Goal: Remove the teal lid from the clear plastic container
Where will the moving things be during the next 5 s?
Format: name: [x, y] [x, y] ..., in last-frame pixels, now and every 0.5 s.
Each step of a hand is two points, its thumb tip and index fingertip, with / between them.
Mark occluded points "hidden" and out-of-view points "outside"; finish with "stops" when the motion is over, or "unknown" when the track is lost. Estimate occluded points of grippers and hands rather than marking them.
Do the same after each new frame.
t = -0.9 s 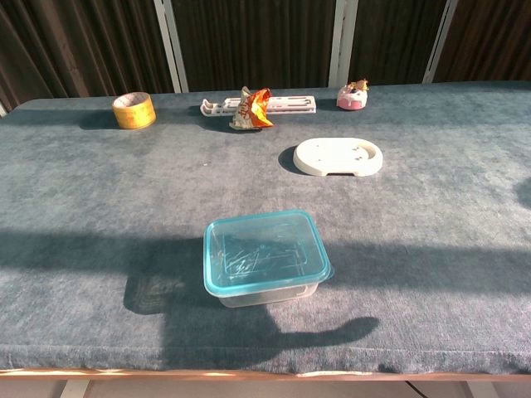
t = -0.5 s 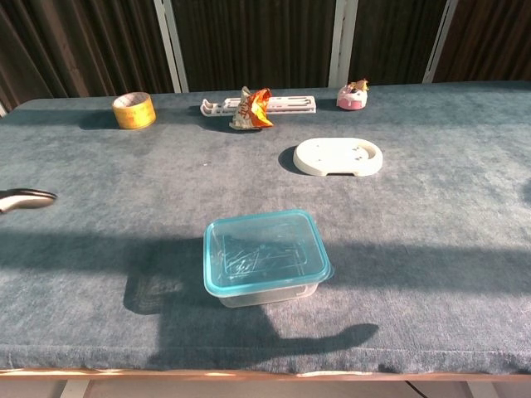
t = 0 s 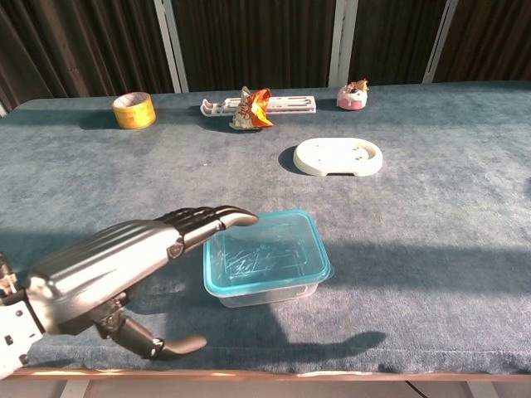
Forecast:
teal plastic lid: [265, 252] [265, 252] [269, 242] [284, 241] [303, 252] [309, 257] stops
clear plastic container: [266, 260] [266, 260] [268, 250] [283, 250] [302, 261] [308, 266] stops
left robot hand: [206, 341]/[258, 219] [247, 307]/[284, 208] [249, 290]/[281, 199] [262, 286]/[293, 197] [281, 298]/[313, 206] [287, 303]/[317, 210] [287, 304]/[316, 212] [287, 305]/[318, 213] stops
right robot hand: outside outside outside outside [426, 295]/[382, 258] [369, 313]/[335, 286] [363, 304]/[332, 278] [362, 302]/[332, 275] [368, 306]/[335, 276] [375, 304]/[341, 276] [376, 307]/[342, 279]

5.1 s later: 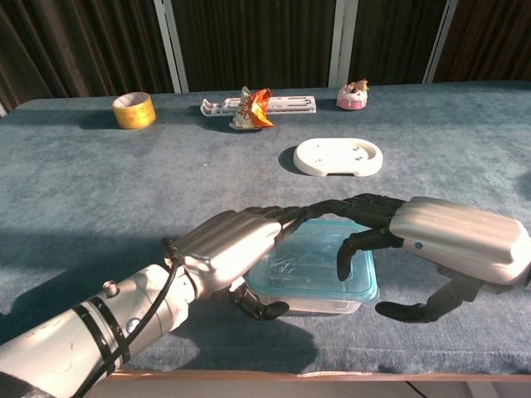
teal plastic lid: [312, 260] [312, 259] [313, 257] [314, 255] [317, 250] [321, 250] [332, 221] [341, 181] [402, 117] [433, 145] [431, 176]
clear plastic container: [311, 269] [311, 269] [311, 269] [311, 269] [315, 274] [323, 279] [335, 260] [340, 272] [335, 276] stops
left robot hand: [289, 307]/[322, 214] [289, 308]/[323, 215] [289, 308]/[323, 215] [288, 309]/[323, 216] [289, 313]/[326, 219] [294, 319]/[333, 220] [300, 281]/[334, 185] [268, 240]/[296, 147] [190, 189]/[208, 98] [124, 210]/[143, 128] [101, 228]/[121, 150]
right robot hand: [376, 308]/[342, 280] [363, 307]/[334, 281] [363, 300]/[337, 273] [362, 289]/[339, 260] [359, 262]/[338, 238] [356, 248]/[348, 244] [354, 226]/[348, 222] [363, 165]/[358, 161] [417, 85]/[406, 73] [444, 120]/[428, 110] [440, 155]/[417, 145]

